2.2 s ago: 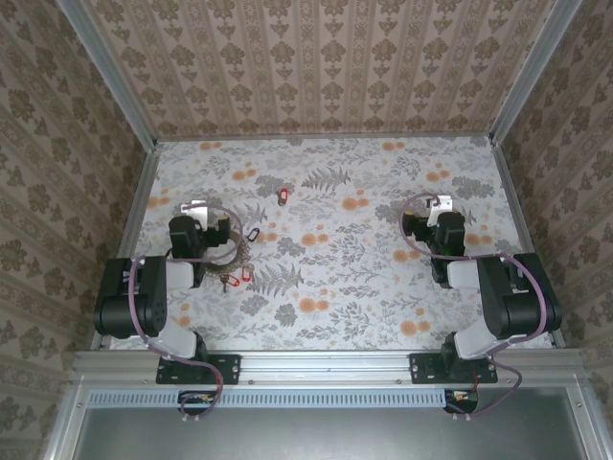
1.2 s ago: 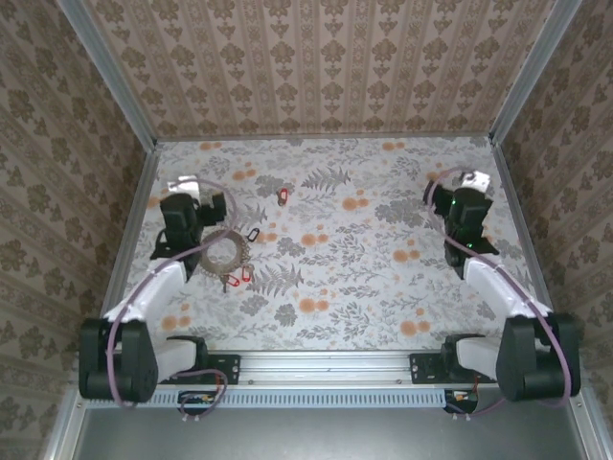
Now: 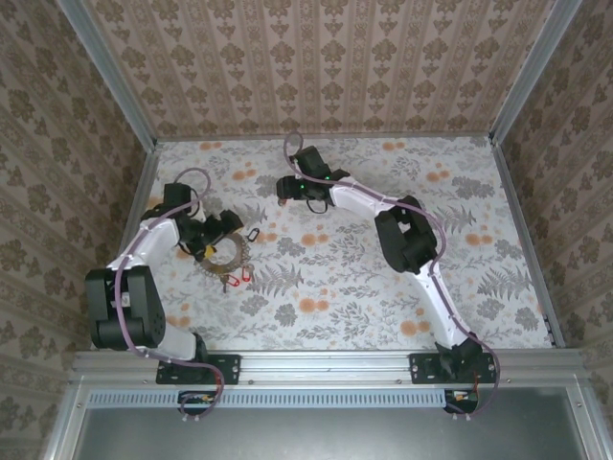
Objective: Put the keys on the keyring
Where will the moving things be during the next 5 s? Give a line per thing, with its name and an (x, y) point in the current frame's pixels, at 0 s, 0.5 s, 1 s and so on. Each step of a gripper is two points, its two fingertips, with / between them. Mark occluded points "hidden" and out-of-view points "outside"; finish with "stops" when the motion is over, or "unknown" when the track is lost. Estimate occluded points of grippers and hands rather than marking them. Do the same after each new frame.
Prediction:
metal keyring disc with tagged keys: (223, 253) (223, 253) (222, 254) (229, 255) (247, 255) (267, 257) (287, 259) stops
key with red tag: (283, 196) (282, 196) (291, 200) (330, 218) (369, 242) (377, 259) (384, 276) (392, 273) (392, 273) (391, 274) (390, 266)
robot's left gripper: (216, 249)/(239, 229) (220, 254)/(243, 234) (222, 256)/(245, 236) (243, 250)/(270, 236) (284, 254)/(311, 247) (320, 258)/(345, 254) (267, 220)/(290, 214) (301, 236)/(317, 258) (297, 236)/(309, 264) (299, 243)/(308, 273) (303, 247)/(311, 277)
robot's right gripper: (281, 189)/(296, 189) (279, 190)/(290, 192) (281, 195)/(282, 195) (336, 207)/(336, 207) (380, 234)/(381, 234) (394, 251)/(394, 251) (390, 260)/(391, 260) (401, 258)/(409, 263) (399, 270)/(406, 279) (391, 275)/(396, 283) (395, 275)/(396, 278)

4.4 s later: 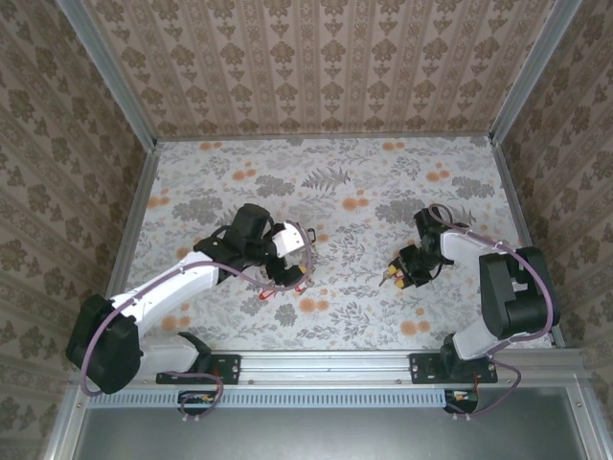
key with red tag: (391, 274) (390, 270) (387, 249) (374, 246) (348, 254) (335, 254) stops
robot's left gripper: (297, 242)/(308, 271) (303, 246)/(311, 276) (306, 243)/(313, 273) (304, 207)/(310, 235) (326, 230)/(327, 246) (332, 237)/(331, 248) (333, 241)/(332, 250) (333, 246)/(333, 246) stops
robot's right gripper: (391, 275)/(396, 283) (394, 275)/(397, 280) (396, 253)/(396, 253) (372, 238)/(373, 237) (349, 251)/(349, 250) (338, 249)/(338, 248) (337, 245)/(337, 244) (337, 248)/(338, 242) (338, 249)/(339, 243) (337, 249)/(337, 246) (337, 249)/(337, 247)

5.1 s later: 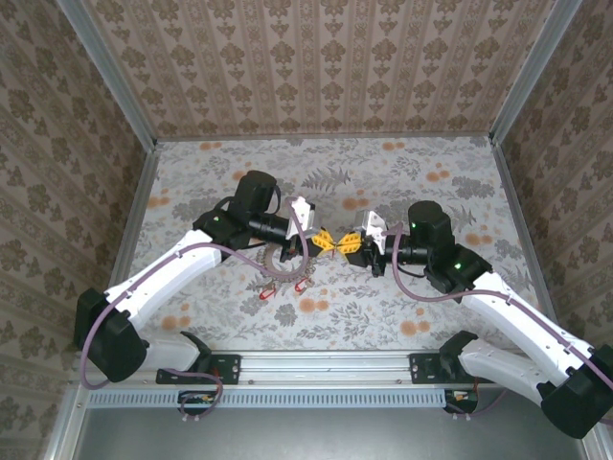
key with red tag: (334, 250) (336, 252) (335, 252) (336, 253) (341, 256) (348, 258) (350, 259) (351, 259) (352, 258) stops
robot's left gripper: (333, 247)/(333, 248) (334, 248)/(334, 248) (334, 248)/(334, 248) (328, 230)/(327, 249) (256, 214)/(273, 219) (251, 256)/(264, 253) (285, 256)/(293, 261) (290, 269)/(293, 281) (291, 282)/(289, 294) (291, 277)/(288, 288) (286, 268)/(285, 280)
robot's right gripper: (337, 250)/(337, 246) (338, 251)/(338, 247) (337, 252)/(338, 247) (337, 249)/(337, 248) (348, 253)/(349, 252) (350, 256)/(351, 255) (350, 257)/(350, 257) (353, 257)/(353, 256) (355, 255)/(355, 254) (358, 253)/(359, 252) (360, 252)/(360, 251)

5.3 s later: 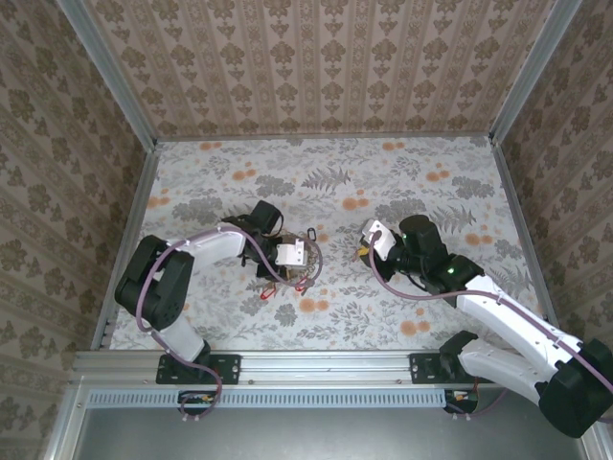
robot's left gripper: (288, 265)/(287, 276) (294, 261)/(291, 275) (297, 275)/(291, 285) (294, 275)/(287, 283) (296, 277)/(291, 285) (299, 252)/(301, 266) (287, 281)/(296, 287) (283, 278)/(292, 283) stops

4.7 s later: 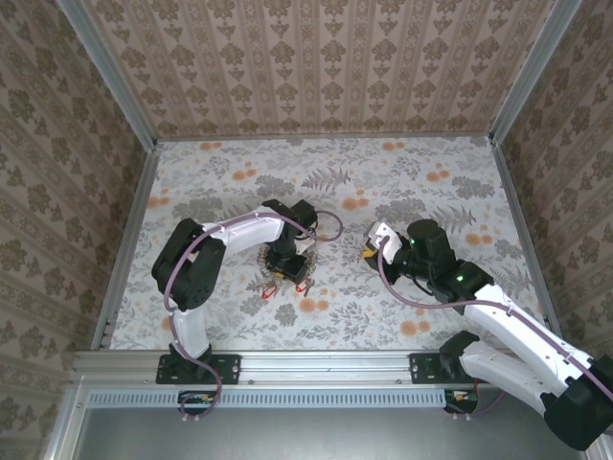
metal keyring disc with tagged keys: (287, 258) (287, 256) (287, 255) (287, 255) (287, 255) (288, 252) (291, 243) stops
robot's left gripper: (285, 278)/(294, 283) (285, 275)/(295, 280) (284, 273)/(295, 278) (284, 272)/(294, 277) (288, 274)/(291, 276) (288, 274)/(288, 274) (298, 257)/(298, 257) (302, 263)/(306, 261) (298, 248)/(308, 243) (298, 224)/(300, 235) (307, 250)/(302, 259)

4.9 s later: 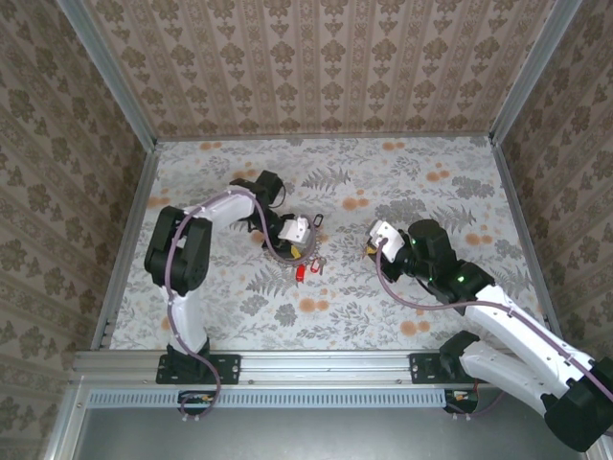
robot's left gripper: (303, 247)/(299, 257) (305, 256)/(301, 263) (308, 260)/(304, 266) (305, 255)/(300, 262) (308, 248)/(302, 257) (306, 246)/(300, 255) (306, 251)/(301, 259) (307, 253)/(303, 260) (306, 257)/(304, 259) (306, 256)/(306, 256) (323, 268)/(321, 271)

